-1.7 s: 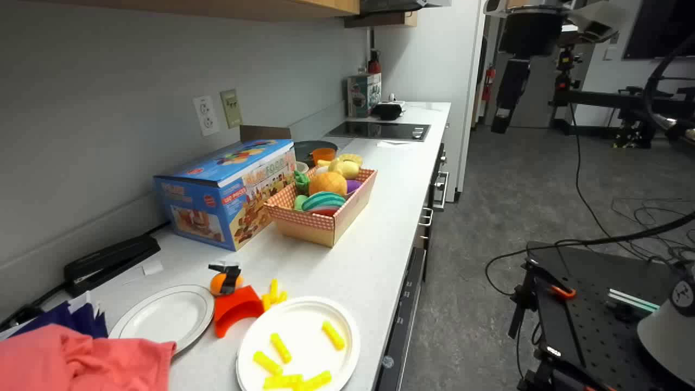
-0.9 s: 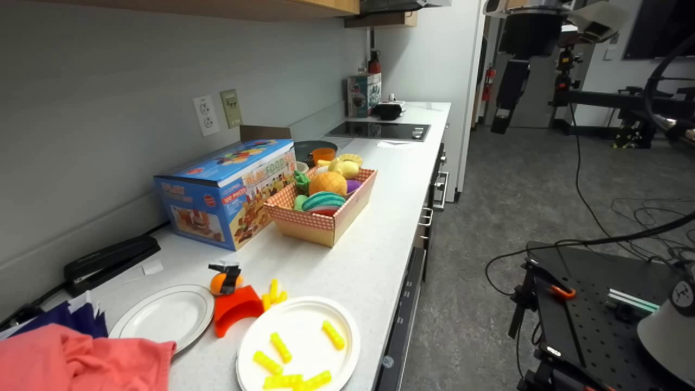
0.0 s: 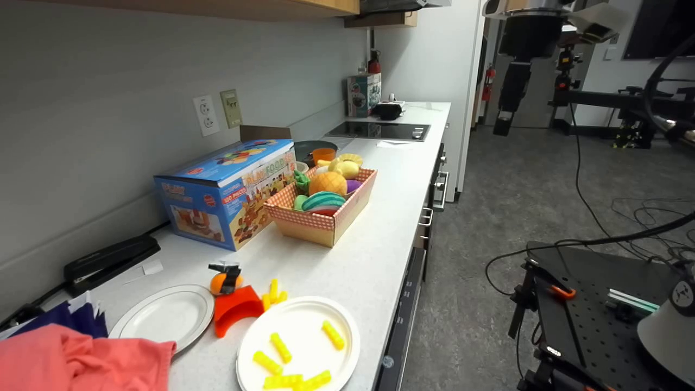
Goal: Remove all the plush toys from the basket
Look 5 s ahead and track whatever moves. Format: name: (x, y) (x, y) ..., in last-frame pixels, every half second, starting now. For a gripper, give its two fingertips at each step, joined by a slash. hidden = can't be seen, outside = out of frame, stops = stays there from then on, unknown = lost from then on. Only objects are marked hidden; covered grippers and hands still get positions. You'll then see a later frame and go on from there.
gripper: (503, 125)/(499, 134) (519, 129)/(523, 141) (519, 130)/(524, 141) (466, 79)/(469, 88) (397, 27)/(386, 31) (364, 54)/(346, 63) (362, 54)/(344, 63) (367, 119)/(351, 134) (369, 139)/(349, 155) (366, 136)/(344, 153) (361, 137)/(338, 153)

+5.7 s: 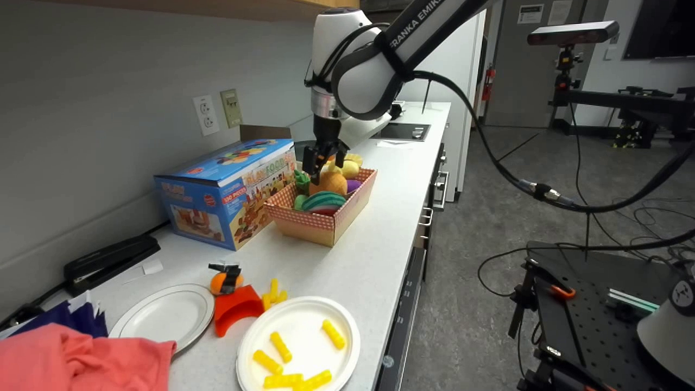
pineapple plush: (323, 185) (317, 175) (312, 164) (301, 162) (273, 189) (272, 223) (292, 246) (298, 250) stops
watermelon slice plush: (324, 205) (324, 205) (324, 205) (325, 205) (325, 205) (325, 205) (325, 205) (325, 205) (325, 205) (327, 201) (313, 191)
gripper: (338, 166)/(316, 182) (336, 176)/(319, 188) (327, 173)/(322, 177) (305, 148)/(302, 150) (275, 180)/(272, 184) (272, 217)/(269, 222) (279, 208)/(269, 227) (284, 184)/(269, 208) (315, 172)/(302, 192) (343, 190)/(334, 211) (341, 200)/(337, 212)

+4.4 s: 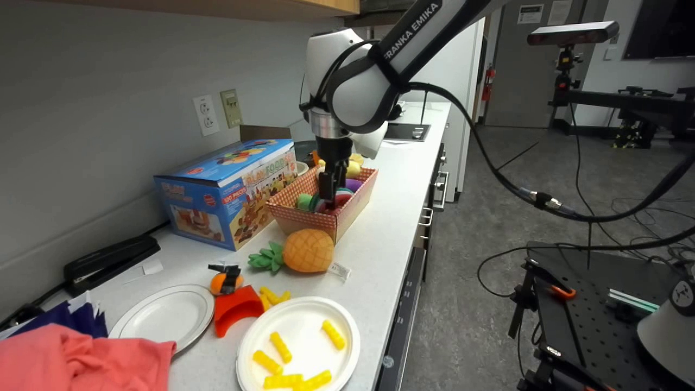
watermelon slice plush: (330, 203) (316, 193) (302, 184) (283, 180) (268, 201) (272, 247) (274, 275) stops
gripper: (341, 186)/(331, 207) (342, 199)/(337, 214) (327, 193)/(326, 195) (296, 172)/(296, 173) (280, 200)/(280, 201) (291, 221)/(290, 230) (293, 183)/(286, 203) (321, 149)/(310, 165) (344, 154)/(329, 171) (346, 167)/(333, 180) (339, 173)/(336, 177)

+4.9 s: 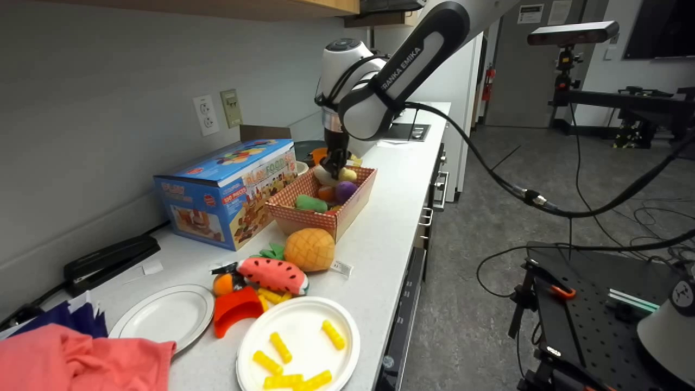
peeled banana plush: (335, 175) (323, 172) (295, 185) (274, 204) (276, 230) (299, 258) (314, 279) stops
round purple plush: (347, 192) (345, 191) (345, 191) (345, 191) (345, 191) (345, 191) (345, 191) (345, 191) (343, 191) (341, 191) (319, 200)
gripper: (340, 173)/(335, 178) (327, 170)/(325, 172) (297, 169)/(295, 171) (276, 203)/(275, 205) (280, 209)/(277, 224) (289, 175)/(279, 198) (320, 160)/(307, 178) (340, 173)/(326, 192) (348, 178)/(333, 197) (345, 186)/(337, 196) (317, 168)/(313, 173)

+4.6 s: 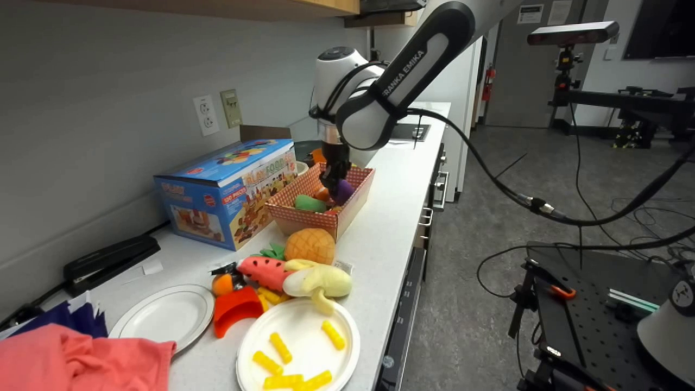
round purple plush: (341, 191) (314, 202) (286, 213) (262, 225) (284, 241) (273, 240) stops
gripper: (341, 185)/(335, 194) (309, 163)/(305, 168) (264, 168)/(260, 173) (260, 219)/(257, 226) (282, 229)/(278, 245) (273, 188)/(262, 214) (293, 170)/(278, 190) (311, 176)/(295, 195) (318, 190)/(301, 209) (320, 202)/(308, 216) (308, 198)/(303, 203)

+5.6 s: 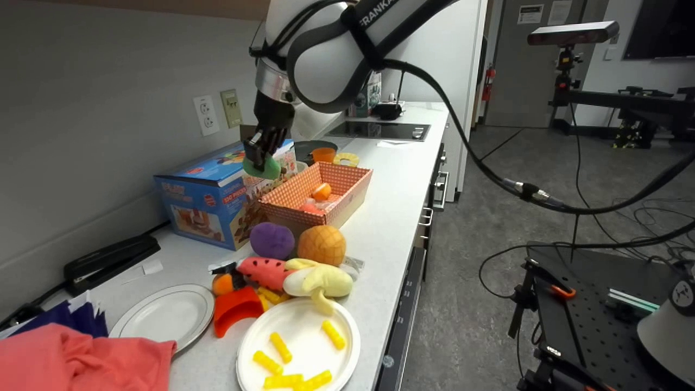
green pear plush: (262, 167) (229, 195) (236, 217) (201, 251) (175, 255) stops
small red plush: (309, 211) (309, 211) (309, 211) (309, 211) (309, 211) (310, 211) (312, 212) (305, 204) (295, 192) (284, 181) (249, 184)
gripper: (265, 165)/(260, 169) (230, 194)/(225, 199) (243, 206)/(229, 225) (247, 169)/(223, 189) (285, 162)/(264, 179) (315, 186)/(299, 204) (322, 201)/(307, 222) (317, 203)/(301, 222) (308, 208)/(302, 216) (286, 183)/(283, 186) (246, 182)/(242, 186)

